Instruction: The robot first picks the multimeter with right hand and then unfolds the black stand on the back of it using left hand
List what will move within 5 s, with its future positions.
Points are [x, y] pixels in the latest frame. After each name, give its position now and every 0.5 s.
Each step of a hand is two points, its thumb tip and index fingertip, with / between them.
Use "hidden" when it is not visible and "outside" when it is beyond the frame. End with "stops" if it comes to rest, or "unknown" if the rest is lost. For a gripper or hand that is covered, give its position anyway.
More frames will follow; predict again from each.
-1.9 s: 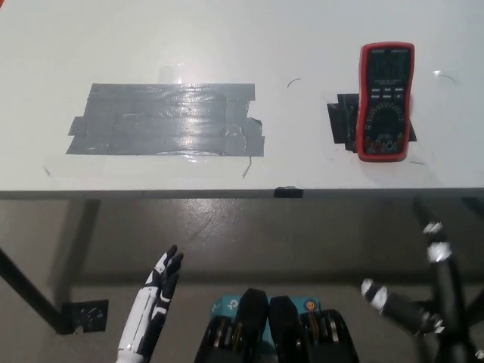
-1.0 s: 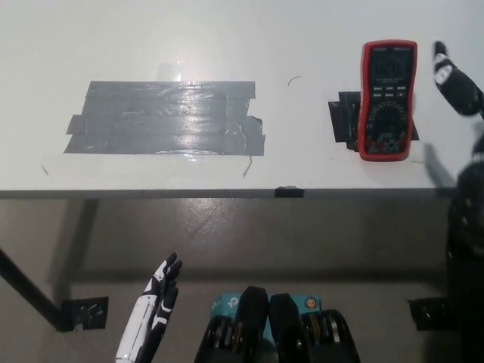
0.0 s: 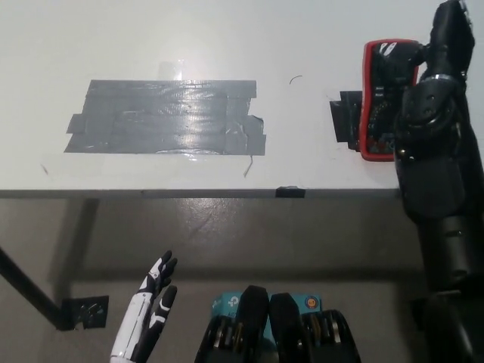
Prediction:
red multimeter with black stand: [388, 101] [388, 101] [388, 101] [388, 101] [388, 101] [385, 101] [379, 96] [375, 83] [366, 75] [349, 108] [339, 151]
left hand: [174, 287]/[175, 260] [176, 284]/[175, 256] [174, 283]/[173, 255] [172, 281]/[171, 253] [172, 280]/[170, 251] [172, 279]/[169, 249] [169, 276]/[167, 247] [167, 274]/[166, 245] [167, 277]/[166, 248] [170, 287]/[165, 260] [175, 291]/[167, 266]
right hand: [377, 48]/[446, 0] [363, 56]/[430, 0] [360, 62]/[427, 1] [355, 74]/[419, 11] [351, 81]/[414, 20] [350, 84]/[410, 25] [349, 74]/[406, 27] [349, 54]/[407, 17] [352, 41]/[407, 20] [356, 73]/[400, 67] [358, 118]/[386, 115]

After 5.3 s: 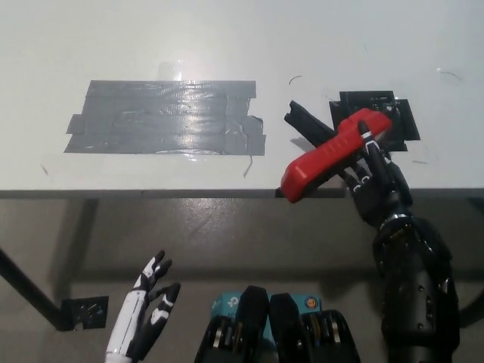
red multimeter with black stand: [337, 154] [336, 142] [337, 130] [332, 179] [338, 215] [337, 235] [322, 250] [318, 250] [328, 243] [338, 237] [345, 230]
left hand: [177, 285]/[169, 261] [181, 255]/[178, 207] [186, 228]/[190, 152] [191, 266]/[199, 121] [195, 316]/[226, 107] [198, 339]/[249, 103] [193, 323]/[240, 104] [166, 340]/[226, 124] [141, 355]/[224, 140] [124, 348]/[176, 118] [161, 351]/[213, 131]
right hand: [361, 123]/[374, 126] [373, 107]/[367, 106] [386, 92]/[361, 85] [391, 131]/[338, 98] [402, 163]/[332, 119] [404, 181]/[329, 133] [388, 195]/[314, 137] [379, 198]/[309, 139] [390, 188]/[318, 131] [403, 180]/[329, 121] [413, 173]/[335, 116]

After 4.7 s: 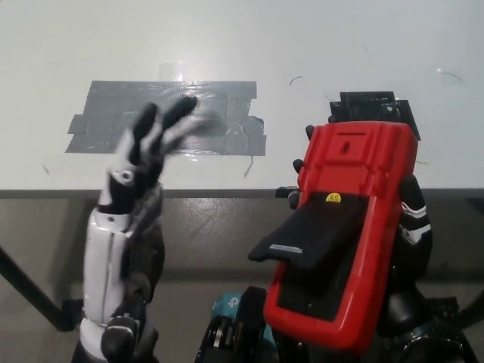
red multimeter with black stand: [342, 234] [348, 227] [350, 225] [365, 215] [371, 207] [365, 203] [380, 197] [395, 191] [406, 166] [430, 81] [442, 85]
left hand: [116, 344]/[152, 106] [191, 356]/[254, 147] [225, 361]/[282, 184] [216, 361]/[256, 168] [203, 361]/[237, 150] [256, 361]/[293, 162] [318, 361]/[358, 238] [344, 361]/[363, 295] [324, 361]/[343, 288] [276, 361]/[299, 266] [265, 361]/[277, 273]
right hand: [408, 178]/[333, 118] [415, 171]/[337, 115] [417, 166]/[338, 114] [427, 154]/[347, 101] [436, 147]/[353, 88] [423, 142]/[350, 97] [431, 133]/[363, 100] [451, 129]/[386, 104] [472, 104]/[408, 79] [482, 30]/[441, 11] [460, 33]/[482, 19]

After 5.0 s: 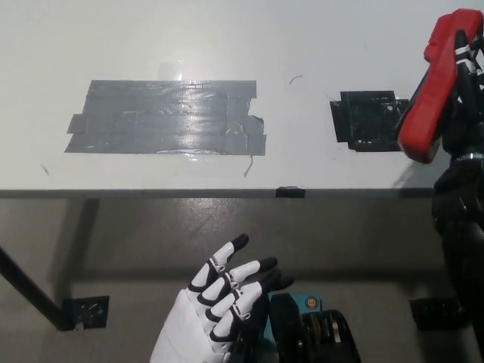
red multimeter with black stand: [442, 85] [420, 83] [389, 66] [377, 48] [373, 83] [368, 113] [365, 123] stops
left hand: [265, 361]/[277, 273] [244, 352]/[247, 254] [199, 304]/[168, 197] [175, 281]/[140, 187] [171, 278]/[136, 183] [168, 275]/[133, 180] [165, 273]/[131, 180] [171, 259]/[139, 172] [178, 232]/[153, 159] [174, 218]/[158, 162] [164, 233]/[156, 188]
right hand: [460, 33]/[482, 19] [407, 39]/[451, 26] [359, 34]/[404, 4] [342, 28]/[380, 5] [338, 68]/[370, 31] [333, 107]/[356, 56] [335, 113]/[349, 46] [333, 86]/[356, 14] [330, 117]/[361, 17] [330, 192]/[373, 85] [347, 245]/[380, 159]

